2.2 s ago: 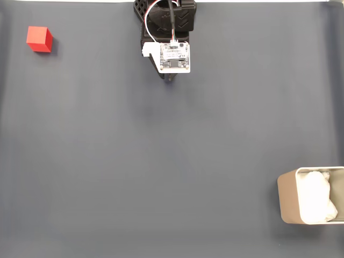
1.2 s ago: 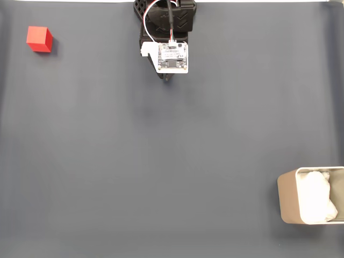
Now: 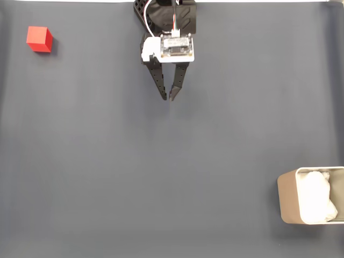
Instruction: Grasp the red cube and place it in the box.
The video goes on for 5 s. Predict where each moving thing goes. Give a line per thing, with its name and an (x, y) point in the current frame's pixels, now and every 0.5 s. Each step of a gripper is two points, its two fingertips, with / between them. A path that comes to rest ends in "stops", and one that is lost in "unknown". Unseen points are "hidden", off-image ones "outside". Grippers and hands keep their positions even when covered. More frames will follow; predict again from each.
black robot gripper: (165, 100)/(171, 101) (169, 102)/(175, 102) (160, 105)/(167, 106) (127, 98)/(134, 101) (78, 72)/(83, 76) (37, 45)/(40, 50) (30, 16)/(28, 19) (32, 3)/(27, 10) (38, 0)/(28, 22) (42, 3)/(33, 37) (44, 8)/(34, 44)

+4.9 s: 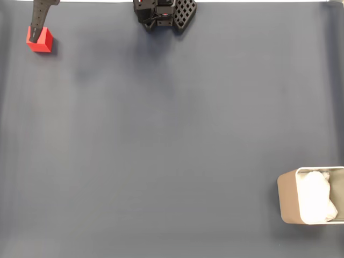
red cube: (40, 39) (40, 39) (40, 39) (40, 39) (40, 40) (39, 40) (39, 42) (38, 43) (37, 45) (36, 46) (35, 47)
black robot gripper: (43, 6)/(33, 42) (46, 16)/(37, 53) (46, 25)/(37, 60) (45, 31)/(36, 64) (45, 34)/(37, 67) (47, 36)/(40, 71) (46, 37)/(40, 72) (46, 38)/(40, 75) (45, 40)/(41, 75) (44, 41)/(39, 67) (43, 42)/(38, 58)

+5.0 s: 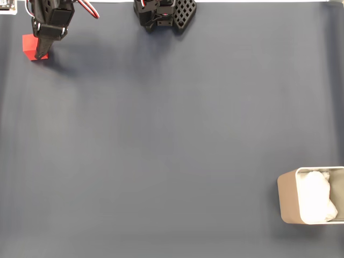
red cube: (35, 47) (31, 67) (44, 88) (128, 113) (212, 137) (279, 157) (316, 171) (330, 181) (333, 188) (332, 191) (332, 191)
black robot gripper: (43, 42)/(38, 58) (36, 61)/(37, 79) (46, 81)/(54, 99) (122, 108)/(139, 114) (199, 136)/(224, 130) (262, 159)/(290, 145) (300, 175)/(325, 157) (317, 185)/(341, 167) (321, 192)/(343, 173) (319, 195)/(343, 177) (319, 195)/(343, 176)

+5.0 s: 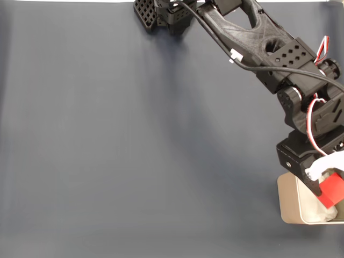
red cube: (332, 191) (308, 200) (309, 204) stops
black robot gripper: (319, 195)/(343, 176) (319, 194)/(343, 168) (319, 194)/(343, 168) (321, 196)/(343, 169) (266, 191)/(282, 177) (212, 187)/(220, 184) (177, 144)/(185, 144) (169, 117)/(175, 117) (166, 101)/(172, 102) (164, 85)/(170, 87) (163, 78)/(168, 80)

